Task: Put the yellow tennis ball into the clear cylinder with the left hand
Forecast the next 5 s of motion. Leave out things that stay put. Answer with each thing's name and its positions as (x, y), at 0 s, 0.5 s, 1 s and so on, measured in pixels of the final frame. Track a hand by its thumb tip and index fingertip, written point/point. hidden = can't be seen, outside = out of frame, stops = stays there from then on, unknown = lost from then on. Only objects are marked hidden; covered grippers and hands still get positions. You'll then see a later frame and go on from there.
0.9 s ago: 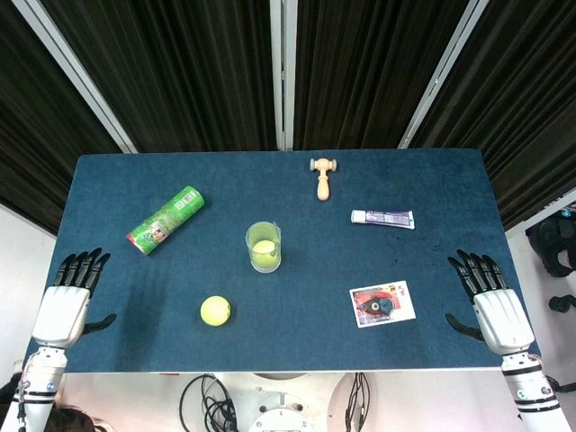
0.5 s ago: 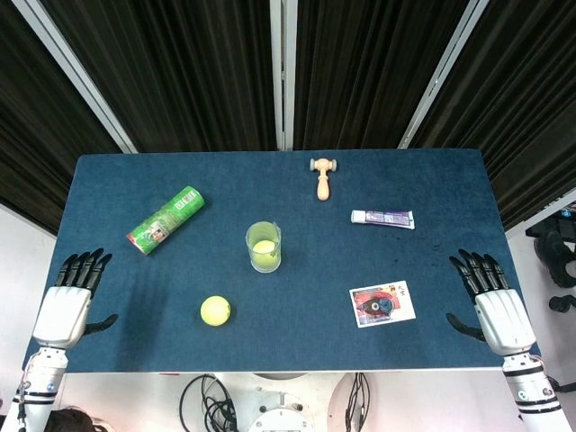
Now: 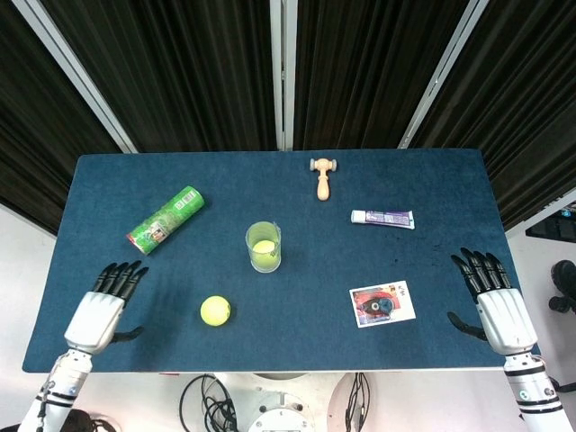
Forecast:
yellow tennis ball: (215, 311) (215, 311) (215, 311) (214, 314) (202, 299) (231, 255) (250, 233) (253, 231) (258, 238) (263, 243) (265, 245)
left robot hand: (143, 328)/(148, 267) (197, 344)/(223, 290) (212, 335)/(237, 292) (214, 332)/(229, 305) (201, 320)/(216, 289) (235, 275)/(248, 243) (257, 251)/(267, 221) (260, 248)/(273, 215) (250, 247)/(265, 210) (188, 274)/(197, 226) (131, 302)/(134, 243)
right robot hand: (448, 312)/(452, 256) (453, 311)/(458, 254) (455, 311)/(462, 253) (455, 311)/(463, 252) (456, 310)/(463, 252) (452, 311)/(457, 253) (454, 309)/(460, 252) (457, 307)/(464, 250) (458, 306)/(465, 249) (451, 309)/(455, 253) (444, 312)/(445, 257)

